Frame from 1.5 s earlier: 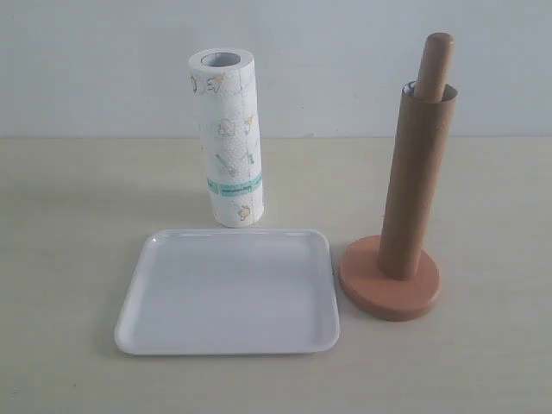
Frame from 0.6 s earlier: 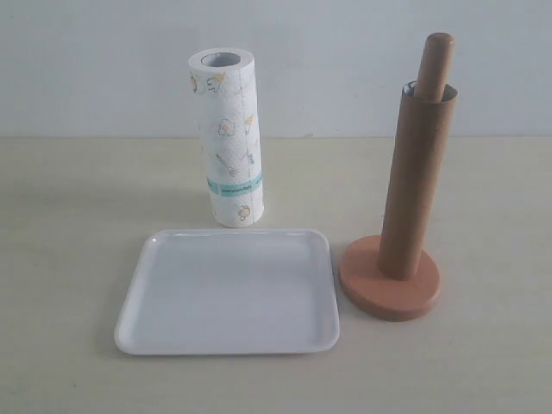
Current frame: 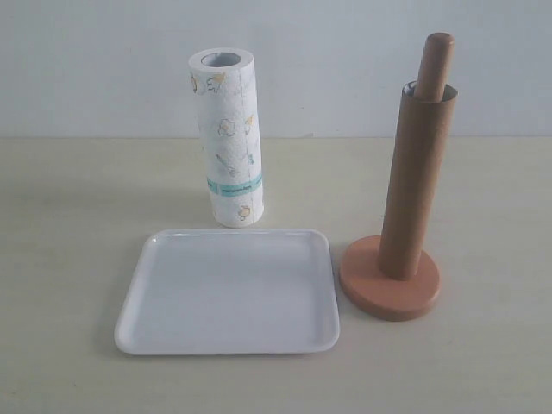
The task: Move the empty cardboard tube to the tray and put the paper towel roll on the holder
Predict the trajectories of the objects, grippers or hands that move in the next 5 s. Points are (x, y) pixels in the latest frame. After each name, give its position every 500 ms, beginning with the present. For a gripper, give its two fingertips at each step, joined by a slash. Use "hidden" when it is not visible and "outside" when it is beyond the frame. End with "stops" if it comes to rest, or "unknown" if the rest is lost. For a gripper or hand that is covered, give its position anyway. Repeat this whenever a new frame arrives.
robot's right gripper: outside outside (500, 145)/(500, 145) (486, 200)/(520, 190) (438, 223)/(537, 187) (370, 188)/(457, 155) (367, 182)/(453, 150) (373, 159)/(459, 145) (395, 141)/(467, 143) (410, 158)/(449, 151) (399, 172)/(457, 151)

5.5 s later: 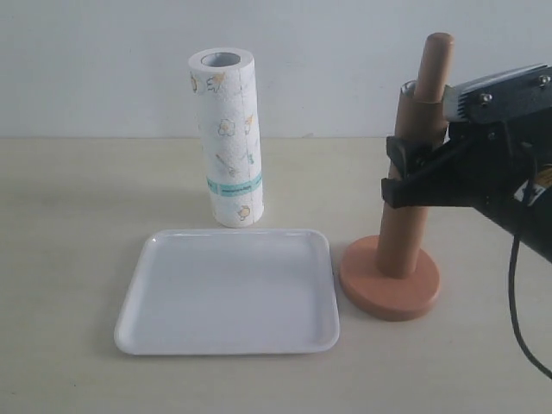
brown cardboard tube: (411, 181) (416, 184) (418, 183) (431, 143) (433, 70) (432, 26) hidden (254, 168) (254, 216) (253, 248) (251, 255)
robot's right gripper: (389, 145)/(447, 127) (393, 118)/(453, 103) (398, 119)/(447, 107) (418, 65)/(473, 52) outside outside outside outside (163, 218)/(186, 173) (122, 237)/(130, 185) (153, 272)/(157, 226)

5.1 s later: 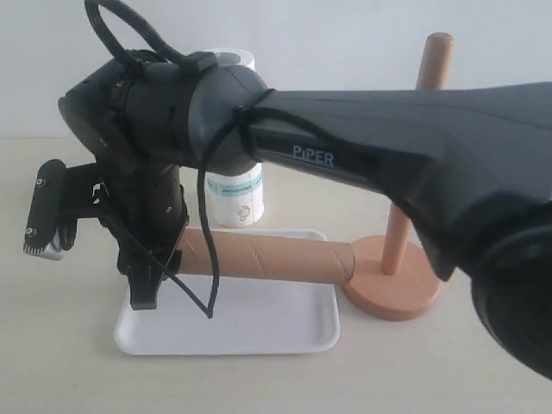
brown cardboard tube: (251, 256) (234, 269) (233, 274) (226, 277) stops
robot's right gripper: (156, 278)/(159, 233) (144, 288)/(149, 244) (143, 294)/(151, 244) (143, 294)/(158, 237) (146, 194)/(147, 193) (161, 32)/(161, 32) outside outside outside outside outside

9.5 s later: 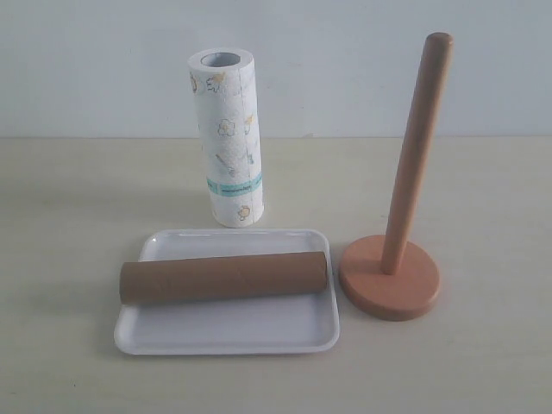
robot's left gripper: outside outside outside outside outside/(80, 88) (104, 90)/(163, 119) (166, 90)/(215, 118) (182, 92)/(229, 120) (213, 80)/(260, 107) (214, 81)/(262, 100) (223, 84)/(257, 97)

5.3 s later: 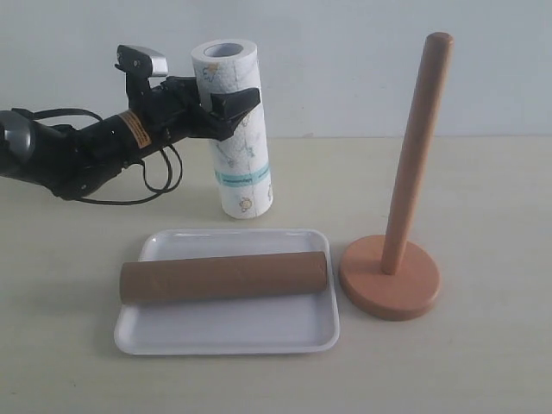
white printed paper towel roll: (235, 129) (237, 123) (218, 94) (198, 50) (189, 28) (195, 22) hidden hidden (442, 17) (429, 33) (415, 49)
robot's left gripper: (225, 79)/(259, 92) (226, 75)/(260, 88) (215, 59)/(252, 70) outside outside outside outside outside outside outside outside

